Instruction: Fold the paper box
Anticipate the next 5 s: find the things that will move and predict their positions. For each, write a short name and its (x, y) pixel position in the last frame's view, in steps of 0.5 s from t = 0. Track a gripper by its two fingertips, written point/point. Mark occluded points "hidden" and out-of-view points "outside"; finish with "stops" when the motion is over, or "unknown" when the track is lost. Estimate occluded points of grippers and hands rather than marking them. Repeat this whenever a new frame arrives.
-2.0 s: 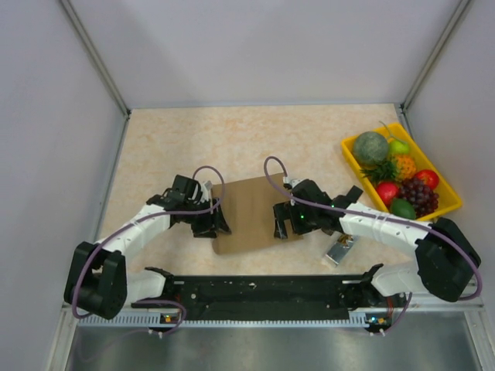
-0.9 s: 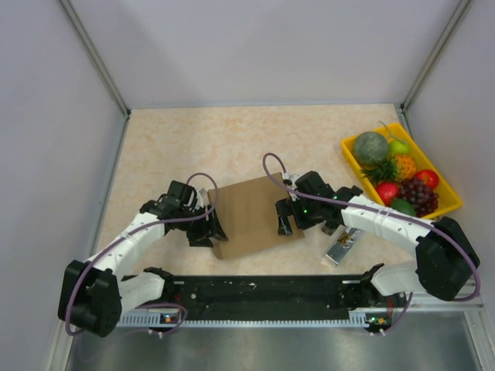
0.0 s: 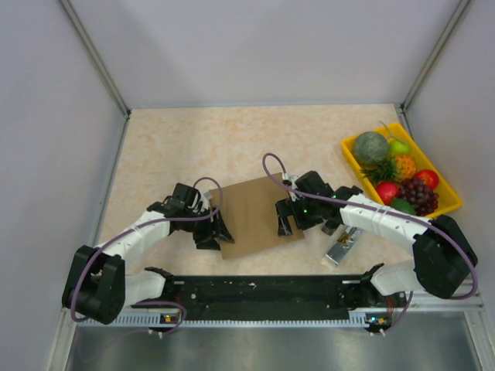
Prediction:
robot's left gripper: (221, 248)/(234, 241) (219, 241)/(231, 235) (218, 238)/(227, 235) (217, 238)/(226, 235) (213, 241)/(225, 236) (214, 245)/(222, 242) (211, 245)/(221, 241) (209, 219)/(223, 217) (249, 161)/(258, 163) (263, 158)/(275, 162) (263, 164)/(270, 171)
robot's right gripper: (279, 234)/(299, 226) (279, 232)/(299, 225) (280, 233)/(298, 226) (282, 233)/(299, 226) (287, 238)/(300, 232) (291, 237)/(300, 233) (294, 235)/(298, 234) (290, 231)/(301, 228) (293, 233)/(302, 230) (291, 235)/(300, 232) (290, 235)/(298, 233)

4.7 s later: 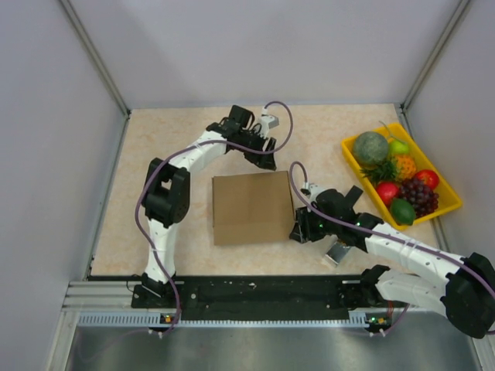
robot's left gripper: (266, 162)/(274, 168) (264, 173)/(269, 179) (266, 175)/(269, 179) (267, 176)/(269, 179) (267, 175)/(269, 178) (266, 175)/(268, 178) (265, 172)/(267, 175) (249, 161)/(257, 164) (230, 168)/(233, 167) (235, 172)/(238, 172) (238, 177)/(239, 177)
robot's right gripper: (290, 236)/(299, 233) (290, 236)/(298, 234) (289, 235)/(296, 232) (289, 237)/(295, 235) (290, 235)/(294, 234) (294, 229)/(298, 228) (294, 221)/(299, 220) (294, 226)/(309, 223) (249, 242)/(249, 242) (231, 247)/(231, 246) (226, 237)/(226, 237)

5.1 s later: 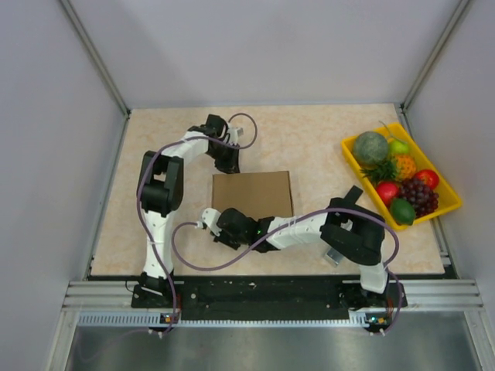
robot's left gripper: (238, 177)/(240, 178) (240, 179)/(242, 179) (241, 180)/(243, 180) (241, 178)/(242, 179) (236, 176)/(241, 177) (268, 162)/(273, 163) (278, 173)/(281, 174) (278, 178)/(279, 179) (278, 179)/(279, 179) (276, 179)/(276, 179) (270, 176)/(271, 177)
robot's right gripper: (224, 236)/(224, 236) (224, 240)/(224, 240) (214, 239)/(214, 239) (211, 231)/(211, 231) (236, 232)/(236, 232) (279, 247)/(279, 247) (285, 244)/(285, 244) (285, 237)/(285, 237) (291, 244)/(291, 244) (291, 232)/(291, 232) (290, 231)/(291, 231)

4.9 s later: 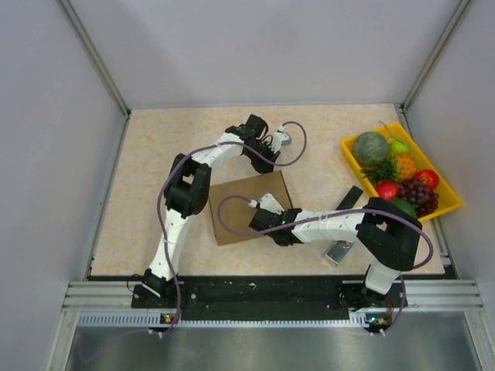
brown cardboard box: (251, 208) (251, 209) (251, 209) (251, 210) (249, 211) (249, 211) (248, 211) (252, 207) (259, 202) (261, 197) (256, 194)
robot's left gripper: (272, 176)/(272, 176) (265, 169)/(267, 170) (269, 171)/(274, 172) (219, 156)/(239, 161) (213, 214)/(231, 221) (196, 212)/(216, 212) (207, 229)/(225, 225) (217, 227)/(232, 225) (218, 196)/(232, 196) (219, 178)/(231, 179) (217, 174)/(228, 174)
robot's right gripper: (291, 229)/(291, 229) (298, 231)/(298, 232) (294, 239)/(294, 239) (291, 221)/(308, 217) (280, 228)/(297, 216) (279, 232)/(294, 219) (278, 233)/(292, 221) (282, 224)/(296, 216) (286, 229)/(299, 230) (286, 217)/(296, 225) (287, 204)/(294, 213)

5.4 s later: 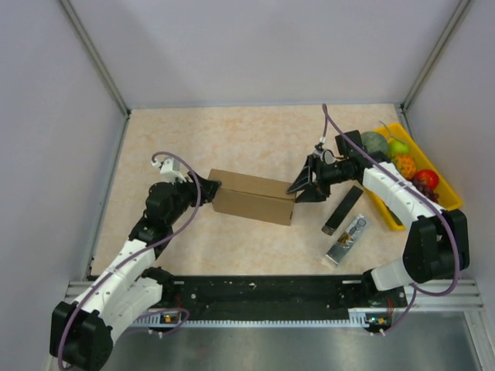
robot's left gripper: (211, 187)/(222, 184) (211, 187)/(221, 185) (211, 187)/(221, 185) (211, 187)/(221, 185) (211, 187)/(220, 185) (208, 191)/(224, 190) (202, 203)/(216, 199) (196, 195)/(205, 189) (201, 197)/(206, 191) stops
robot's right gripper: (286, 192)/(293, 200) (287, 184)/(295, 194) (292, 184)/(295, 188) (294, 184)/(295, 188) (294, 186)/(296, 188) (293, 183)/(295, 184) (290, 180)/(292, 182) (289, 178)/(294, 182) (288, 174)/(294, 179) (286, 178)/(289, 182) (286, 180)/(290, 183)

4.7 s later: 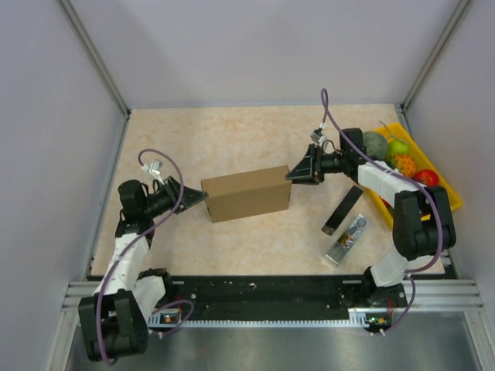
brown cardboard box: (247, 194) (247, 198) (250, 198) (252, 199) (246, 195) (224, 184) (217, 181) (187, 177) (151, 182) (149, 181) (147, 180)
robot's left gripper: (204, 197)/(207, 195) (203, 203)/(206, 201) (199, 231)/(206, 222) (193, 198)/(206, 195) (229, 196)/(243, 211) (254, 173)/(264, 195) (242, 170)/(252, 185) (195, 163)/(210, 171) (162, 164)/(178, 170) (152, 159)/(170, 161) (179, 134)/(203, 136)
robot's right gripper: (286, 179)/(289, 182) (288, 188)/(292, 189) (296, 230)/(300, 231) (289, 213)/(303, 215) (267, 187)/(279, 187) (303, 177)/(320, 182) (311, 190)/(326, 196) (309, 194)/(324, 199) (308, 195)/(322, 200) (308, 196)/(322, 200) (307, 203)/(329, 201)

